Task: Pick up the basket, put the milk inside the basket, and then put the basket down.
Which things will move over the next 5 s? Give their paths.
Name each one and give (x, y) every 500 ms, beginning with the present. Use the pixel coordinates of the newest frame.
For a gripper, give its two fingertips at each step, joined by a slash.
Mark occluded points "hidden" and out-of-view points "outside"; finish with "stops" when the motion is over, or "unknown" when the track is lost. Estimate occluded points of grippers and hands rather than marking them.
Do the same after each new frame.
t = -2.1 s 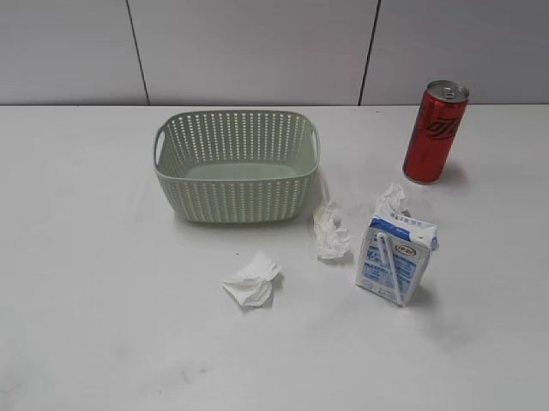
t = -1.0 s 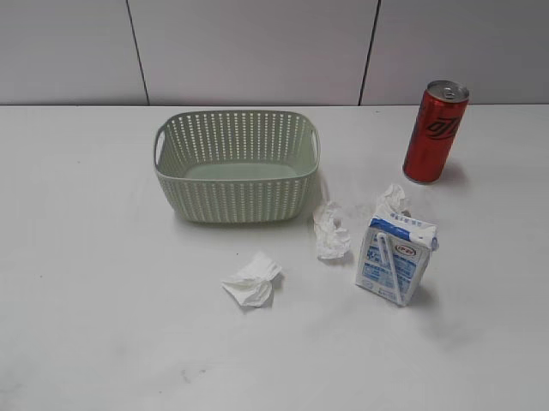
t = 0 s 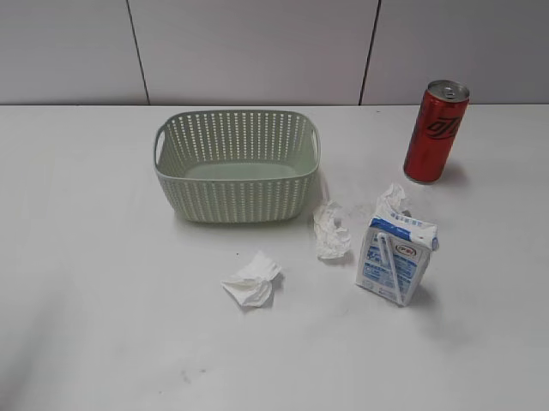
green plastic basket: (237, 166) (237, 166) (237, 166) (237, 166) (237, 166) (237, 166) (241, 166) (230, 131) (202, 114) (178, 203) (195, 244)
robot's left gripper: outside outside (46, 84)/(95, 88) (131, 122)/(174, 128) (150, 155)/(189, 160) (162, 161)/(187, 162) (175, 168)/(175, 168) (153, 125)/(153, 125) (101, 115)/(101, 115) (62, 203)/(62, 203) (100, 258)/(100, 258)

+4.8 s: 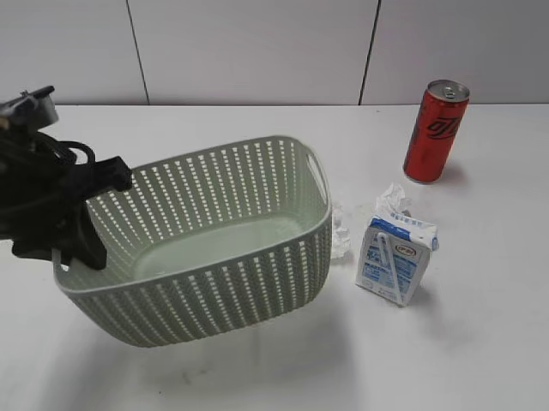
green plastic basket: (199, 242) (189, 246) (182, 250) (178, 255) (175, 259) (177, 257) (187, 246) (205, 222) (213, 214) (208, 222) (207, 223)
blue and white milk carton: (395, 258) (395, 258) (395, 258) (395, 258) (396, 251) (403, 206) (404, 100) (315, 113) (256, 161) (246, 205) (249, 206)
robot's left gripper: (96, 258)/(96, 258) (88, 256)/(88, 256) (85, 244)/(85, 244) (79, 252)/(80, 252) (84, 253)/(84, 253) (85, 253)/(85, 253) (96, 246)/(96, 246) (121, 212)/(121, 212) (125, 210)/(125, 210) (121, 213)/(121, 213) (118, 217)/(119, 217)
robot's right gripper: outside outside (494, 246)/(526, 219) (411, 260)/(434, 220) (404, 281)/(422, 246) (406, 264)/(418, 244) (414, 136)/(434, 117) (321, 117)/(342, 102) (258, 190)/(275, 172) (257, 211)/(275, 189) (251, 202)/(280, 168)

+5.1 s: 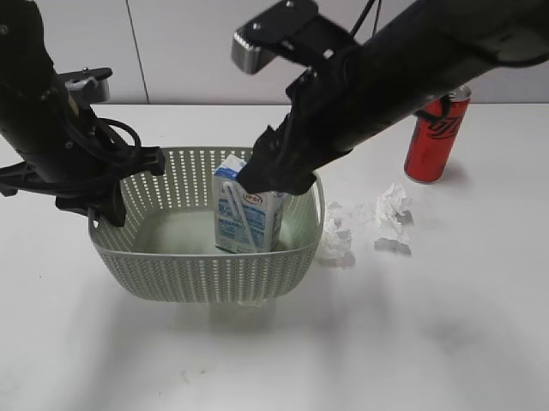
green plastic basket: (208, 223) (212, 225) (212, 222) (212, 219) (217, 214) (218, 213) (218, 214) (225, 187) (234, 156) (240, 157) (245, 164)
blue and white milk carton: (250, 206) (252, 205) (252, 202) (253, 199) (257, 193) (257, 192) (257, 193) (261, 168) (265, 138) (269, 140) (273, 147)
robot's left gripper: (119, 217)/(119, 217) (123, 222)/(123, 222) (120, 218)/(121, 218) (121, 218)/(121, 218) (126, 215)/(126, 215) (128, 214)/(128, 214) (128, 214)/(128, 214) (133, 199)/(133, 199) (157, 155)/(157, 155) (172, 166)/(172, 166) (175, 161)/(184, 160)
robot's right gripper: (250, 186)/(281, 152) (350, 148)/(388, 123) (499, 158)/(546, 150) outside outside outside stops

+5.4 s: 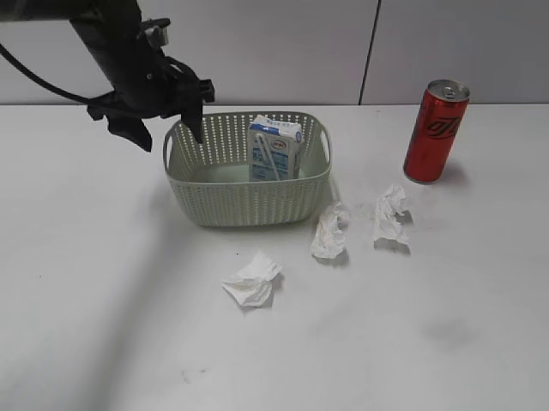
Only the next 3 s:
robot's left gripper: (153, 145)/(198, 140) (80, 72)/(133, 70) outside/(14, 43) outside outside outside outside

